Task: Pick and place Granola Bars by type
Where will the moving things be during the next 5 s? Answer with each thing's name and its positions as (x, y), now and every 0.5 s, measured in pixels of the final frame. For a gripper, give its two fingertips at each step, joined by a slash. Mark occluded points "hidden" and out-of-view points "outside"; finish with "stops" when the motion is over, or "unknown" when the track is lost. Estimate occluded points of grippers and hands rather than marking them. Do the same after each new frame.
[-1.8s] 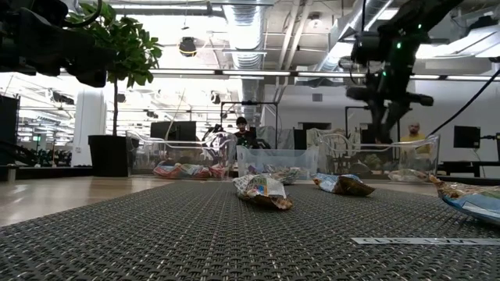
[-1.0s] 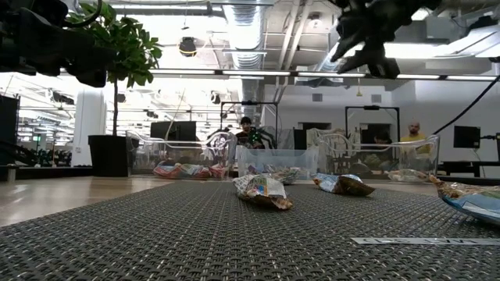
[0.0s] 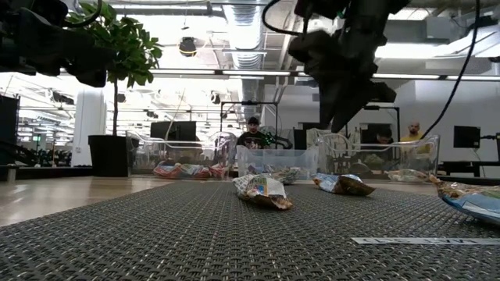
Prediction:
light blue granola bar: (343, 185) (343, 185) (342, 183) (340, 183) (333, 180) (314, 147) (301, 83) (304, 47) (311, 57) (330, 76) (370, 87)
blue and green granola bar: (277, 176) (277, 176) (277, 176) (276, 176) (270, 176) (265, 176) stops
robot's left gripper: (115, 53)/(94, 43) (115, 54)/(94, 44) (115, 57)/(95, 46) (116, 60)/(95, 51) stops
robot's right gripper: (327, 126)/(335, 131) (328, 153)/(340, 156) (324, 168)/(348, 170) (317, 189)/(337, 190) (324, 189)/(330, 189) (297, 156)/(303, 157) (284, 80)/(289, 84) (296, 46)/(299, 50) (298, 55)/(301, 59) (319, 81)/(323, 83) (362, 90)/(367, 91)

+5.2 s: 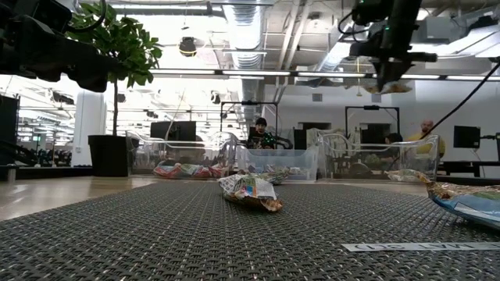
light blue granola bar: (387, 87) (405, 94) (404, 116) (401, 134) (398, 152) (397, 165) (398, 172) stops
robot's right gripper: (380, 92)/(385, 92) (399, 98)/(404, 98) (398, 121)/(403, 120) (392, 142)/(396, 140) (388, 162)/(392, 161) (390, 167)/(396, 165) (385, 166)/(396, 164) (362, 136)/(374, 138) (317, 93)/(325, 100) (296, 67)/(297, 74) (278, 82)/(272, 77)

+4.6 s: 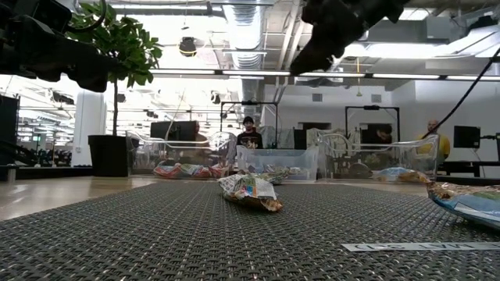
blue and green granola bar: (265, 176) (265, 176) (265, 176) (265, 176) (265, 176) (265, 176) (264, 176) (263, 176) (254, 152) (244, 121) (238, 67)
robot's right gripper: (293, 67)/(292, 72) (274, 88)/(268, 82) (270, 104)/(261, 100) (266, 136)/(252, 131) (269, 146)/(254, 143) (265, 168)/(249, 163) (267, 180)/(250, 175) (268, 186)/(260, 183) (259, 183)/(257, 182) (242, 141)/(242, 141) (232, 66)/(233, 68)

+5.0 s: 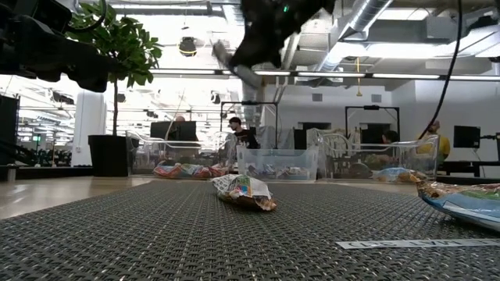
blue and green granola bar: (238, 67) (254, 48) (281, 46) (321, 62) (351, 75) (364, 103) (378, 131) (383, 165) (380, 169) (380, 174) (380, 174)
robot's right gripper: (232, 66)/(233, 68) (246, 14)/(247, 18) (267, 41)/(268, 44) (312, 60)/(315, 62) (347, 67)/(351, 68) (365, 82)/(369, 83) (371, 130)/(376, 130) (371, 167)/(376, 167) (370, 170)/(375, 170) (370, 171)/(379, 171) (356, 145)/(367, 147)

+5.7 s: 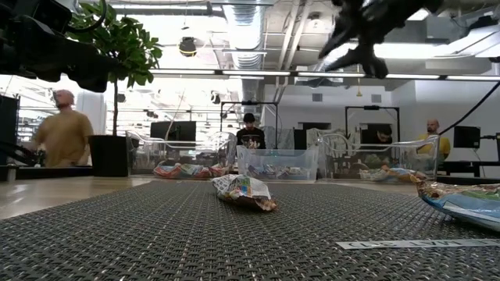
light blue granola bar: (466, 204) (466, 204) (466, 204) (466, 204) (466, 204) (466, 204) (467, 203) (463, 205) (455, 208) (441, 179) (415, 103)
robot's right gripper: (319, 60)/(325, 71) outside/(385, 10) (443, 49)/(454, 74) (421, 86)/(436, 99) outside outside outside outside (489, 196)/outside (486, 196)/(489, 197) (444, 132)/(445, 133)

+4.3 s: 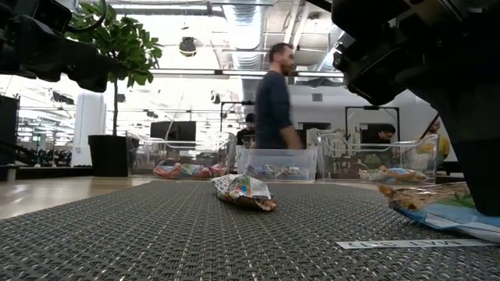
light blue granola bar: (452, 209) (425, 133) (399, 57) (378, 16) (367, 37) (360, 54) (358, 65) (360, 74) (373, 83) (360, 115) (356, 140)
robot's right gripper: (494, 198)/(496, 198) (468, 168)/(469, 168) (387, 67)/(387, 68) (352, 21)/(352, 21) (358, 43)/(359, 43) (355, 51)/(355, 51) (355, 64)/(355, 65) (358, 72)/(359, 72) (371, 80)/(372, 80) (358, 110)/(358, 110) (355, 135)/(355, 135)

